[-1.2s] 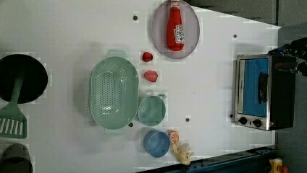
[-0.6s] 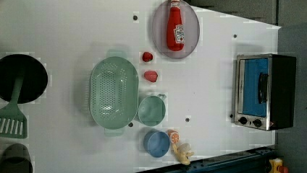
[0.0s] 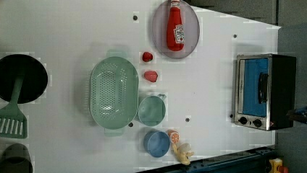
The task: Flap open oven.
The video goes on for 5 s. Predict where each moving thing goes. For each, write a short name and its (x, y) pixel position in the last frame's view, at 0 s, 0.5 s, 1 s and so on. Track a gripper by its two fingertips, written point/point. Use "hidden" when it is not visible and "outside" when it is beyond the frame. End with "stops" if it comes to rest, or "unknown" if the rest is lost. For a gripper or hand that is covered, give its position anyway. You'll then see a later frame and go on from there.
blue oven door with black handle: (254, 87) (254, 87) (254, 87) (254, 87) (254, 87) (254, 87) (254, 87) (253, 87) (249, 87) (240, 87) (231, 86)
robot gripper: (287, 113)/(288, 118) (284, 110)/(286, 114) (280, 101)/(281, 105) (279, 95)/(279, 98) (274, 90)/(274, 93) (268, 89)/(268, 92) (263, 88)/(263, 91) (259, 88)/(259, 91) (248, 87)/(248, 90) (233, 86)/(233, 89) (221, 86)/(221, 88)

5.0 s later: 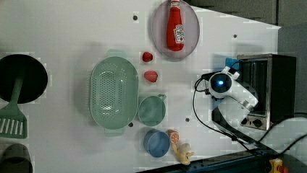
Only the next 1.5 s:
robot gripper: (221, 86)/(221, 88) (219, 84)/(219, 88) (222, 82)/(223, 85) (225, 81)/(227, 85)

